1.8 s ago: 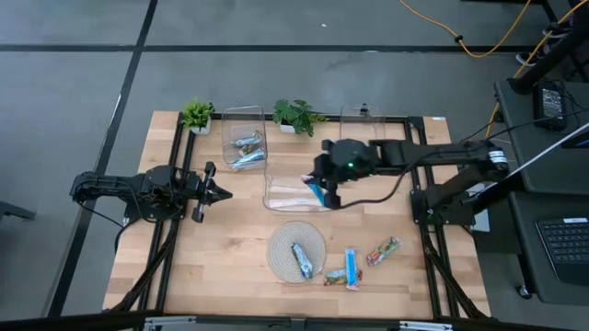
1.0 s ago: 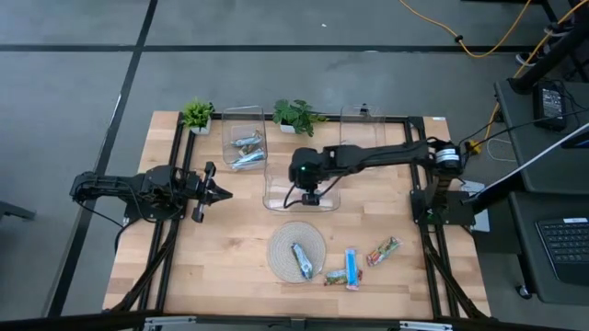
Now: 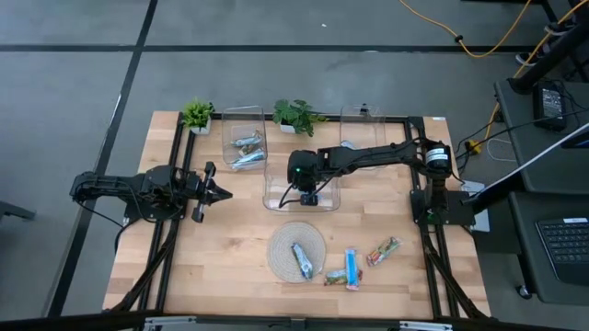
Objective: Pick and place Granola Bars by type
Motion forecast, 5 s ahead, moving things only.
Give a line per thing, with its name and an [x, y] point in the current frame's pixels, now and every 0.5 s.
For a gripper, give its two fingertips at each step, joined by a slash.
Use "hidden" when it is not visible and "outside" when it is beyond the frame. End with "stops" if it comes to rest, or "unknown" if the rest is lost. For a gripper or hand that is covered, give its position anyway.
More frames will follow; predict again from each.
robot's right gripper: [298, 186]/[298, 182] [300, 187]/[300, 179] [303, 189]/[302, 181] [316, 228]/[315, 219] [319, 258]/[317, 248] [312, 268]/[309, 253] [308, 269]/[307, 248] [312, 280]/[309, 260] [310, 286]/[306, 270] [311, 283]/[309, 276] [310, 278]/[310, 278]

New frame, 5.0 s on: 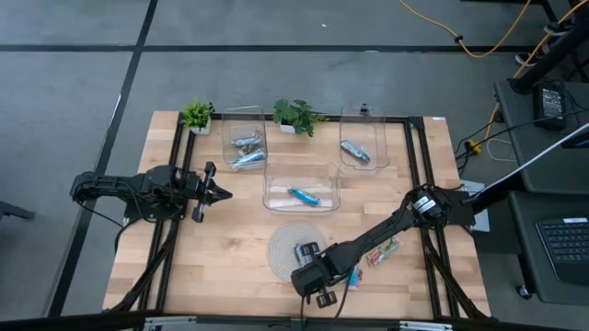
silver and light blue granola bar: [303, 261] [304, 255] [307, 250] [314, 240] [329, 213] [344, 175] [352, 152] hidden hidden hidden hidden
robot's right gripper: [310, 278]/[310, 278] [308, 270]/[308, 269] [308, 264]/[308, 264] [314, 250]/[314, 250] [329, 221]/[329, 221] [345, 178]/[345, 178] [351, 151]/[351, 150] [361, 130]/[361, 130] [359, 133]/[359, 133] stops

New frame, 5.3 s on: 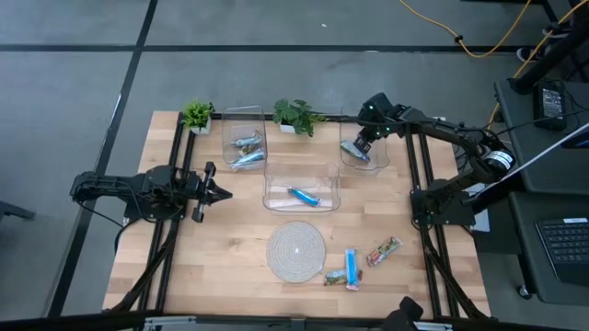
robot's right gripper: [361, 134]/[362, 134] [365, 141]/[366, 140] [363, 143]/[367, 138] [357, 139]/[361, 133] [360, 155]/[363, 149] [356, 182]/[358, 174] [358, 213]/[358, 203] [364, 245]/[363, 235] [371, 264]/[369, 254] [372, 262]/[371, 251] [374, 271]/[373, 251]

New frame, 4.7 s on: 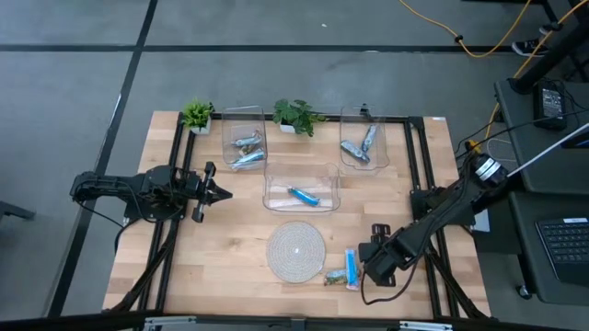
robot's right gripper: [374, 266]/[373, 251] [374, 270]/[373, 251] [375, 269]/[374, 251] [374, 266]/[374, 254] [374, 261]/[373, 257] [361, 262]/[361, 258] [350, 257]/[350, 253] [330, 247]/[329, 243] [313, 231]/[313, 227] [301, 196]/[301, 192] [295, 182]/[295, 178]

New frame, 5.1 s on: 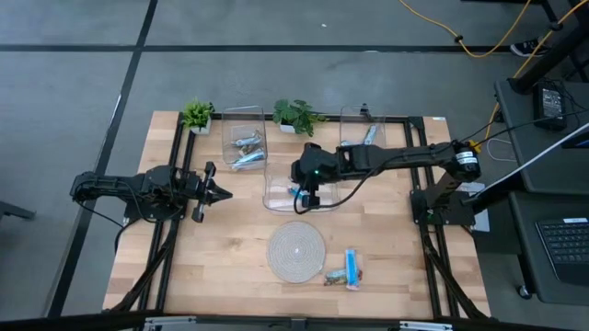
robot's right gripper: [293, 181]/[294, 178] [294, 179]/[295, 176] [297, 180]/[297, 176] [296, 182]/[297, 178] [295, 185]/[296, 174] [293, 189]/[293, 177] [294, 197]/[294, 184] [319, 218]/[317, 204] [354, 272]/[348, 258] [357, 279]/[346, 260] [355, 285]/[344, 268]

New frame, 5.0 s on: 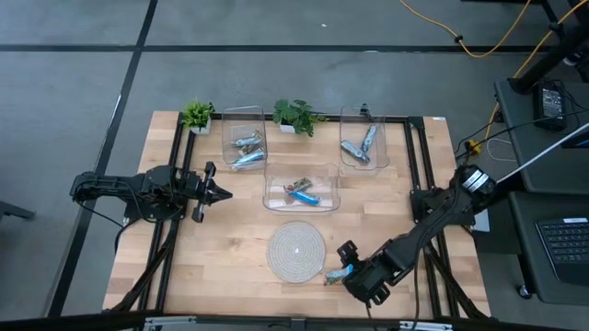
blue granola bar: [352, 269] [352, 269] [352, 269] [352, 269] [352, 269] [350, 270] [343, 266] [315, 227] hidden [312, 188] [315, 190]
robot's right gripper: [355, 285]/[344, 268] [358, 282]/[347, 265] [358, 281]/[347, 265] [358, 281]/[347, 265] [357, 279]/[348, 267] [353, 276]/[351, 273] [338, 274]/[335, 270] [311, 234]/[310, 229] [307, 204]/[305, 199] [318, 189]/[317, 186] [320, 190]/[320, 187]

